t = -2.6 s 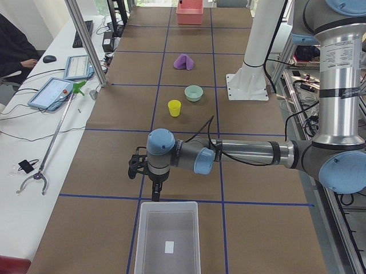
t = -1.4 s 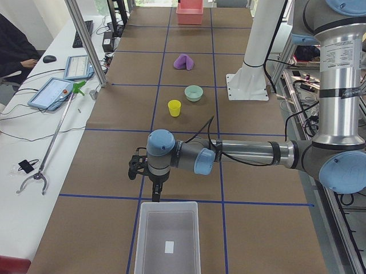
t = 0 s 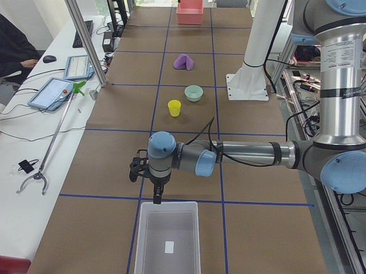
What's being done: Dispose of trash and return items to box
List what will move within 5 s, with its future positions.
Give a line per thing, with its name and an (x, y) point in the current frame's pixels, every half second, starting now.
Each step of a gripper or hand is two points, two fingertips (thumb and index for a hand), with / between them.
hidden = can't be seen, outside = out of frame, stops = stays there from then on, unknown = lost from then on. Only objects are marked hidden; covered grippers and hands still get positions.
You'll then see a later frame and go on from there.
robot's left gripper: (158, 201)/(161, 181) (158, 202)/(161, 182) (158, 202)/(161, 182) (158, 202)/(161, 182) (154, 197)/(157, 177) (143, 175)/(147, 157) (148, 146)/(151, 130) (167, 122)/(167, 108) (174, 114)/(172, 102) (174, 114)/(172, 103) (174, 116)/(173, 107)
robot's right gripper: (179, 4)/outside (179, 4)/outside (179, 4)/outside (179, 4)/outside (178, 3)/outside (176, 5)/(178, 1) (176, 5)/(177, 1) (176, 6)/(177, 2) (176, 8)/(177, 4) stops

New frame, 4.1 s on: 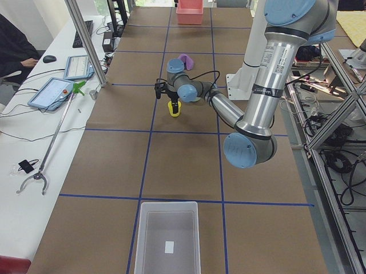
yellow cup: (174, 108) (174, 107) (174, 105) (175, 102) (172, 97) (154, 108) (153, 145) (151, 183) (150, 208) hidden hidden
robot's left gripper: (174, 114)/(173, 102) (174, 114)/(172, 104) (174, 116)/(173, 108) (176, 108)/(176, 108) (174, 99)/(174, 99) (153, 112)/(153, 112) (133, 149)/(133, 148) (137, 195)/(137, 194) (158, 226)/(158, 226) (172, 234)/(172, 234) (176, 230)/(176, 229)
robot's right gripper: (176, 8)/(177, 4) (176, 9)/(176, 5) (176, 10)/(177, 6) (176, 10)/(176, 6) (175, 10)/(176, 6) (174, 14)/(175, 10) (172, 27)/(173, 23) (174, 37)/(175, 33) (176, 42)/(177, 37) stops

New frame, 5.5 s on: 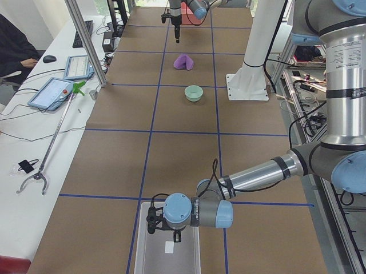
purple cloth: (184, 62) (184, 62) (184, 62) (184, 62) (184, 62) (184, 62) (184, 63) (180, 58) (174, 51) (168, 43) (168, 38)
robot's left gripper: (177, 229)/(177, 228) (172, 234)/(173, 221) (156, 227)/(160, 205) (143, 192)/(146, 171) (145, 165)/(146, 145) (147, 154)/(147, 135) (148, 152)/(148, 134) (156, 130)/(154, 114) (169, 107)/(166, 95) (186, 101)/(183, 90) (196, 104)/(193, 94)
robot's right gripper: (178, 45)/(178, 39) (178, 45)/(178, 39) (179, 47)/(179, 41) (180, 51)/(180, 45) (179, 58)/(179, 52) (180, 63)/(180, 58) (184, 66)/(184, 62) (179, 60)/(179, 59) (170, 46)/(170, 46) (167, 33)/(167, 33) (168, 28)/(168, 28)

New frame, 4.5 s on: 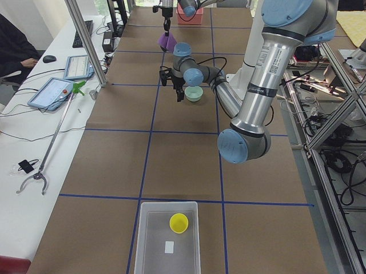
pale green bowl: (194, 93) (194, 93) (193, 93) (192, 90) (189, 82) (171, 88) (148, 113) (133, 149) (128, 186) (139, 211) (150, 236)
purple cloth: (168, 43) (168, 38) (169, 33) (171, 28) (174, 24) (179, 13) (185, 4) (189, 5) (189, 10) stops
robot's left gripper: (187, 101)/(184, 90) (197, 104)/(193, 94) (197, 104)/(194, 96) (196, 98)/(196, 98) (192, 89)/(192, 88) (172, 94)/(172, 94) (149, 121)/(149, 121) (131, 162)/(131, 161) (125, 198)/(126, 198) (133, 237)/(133, 237) (150, 264)/(150, 263)
robot's right gripper: (167, 33)/(167, 33) (168, 28)/(168, 27) (168, 26)/(168, 25) (170, 23)/(170, 23) (174, 19)/(174, 19) (178, 7)/(178, 7) outside outside (188, 1)/outside outside (180, 1)/outside

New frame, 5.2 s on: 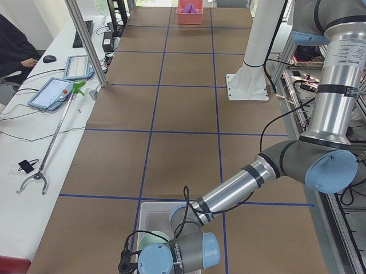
pale green bowl: (154, 246) (161, 251) (167, 256) hidden hidden hidden (164, 260) stops
seated person's hand: (37, 60)/(38, 63) (37, 60)/(38, 63) (37, 60)/(38, 63) (37, 60)/(38, 63) (37, 60)/(38, 63) (37, 60)/(38, 63) (37, 60)/(38, 63) (36, 61)/(37, 63) (35, 61)/(36, 64) (30, 56)/(31, 59) (20, 46)/(22, 49)
robot's left gripper: (155, 267)/(155, 266) (169, 273)/(169, 273) outside outside/(165, 268) outside/(151, 248) (131, 241)/(135, 215) (128, 205)/(135, 183) (142, 186)/(148, 165) (159, 193)/(163, 173) (158, 195)/(163, 175) (158, 196)/(162, 176)
robot's right gripper: (180, 1)/outside (180, 1)/outside (180, 2)/outside (180, 2)/outside (180, 2)/outside (181, 4)/outside (184, 5)/(184, 1) (185, 4)/outside (186, 4)/outside (188, 5)/(190, 1) (189, 5)/(190, 1)

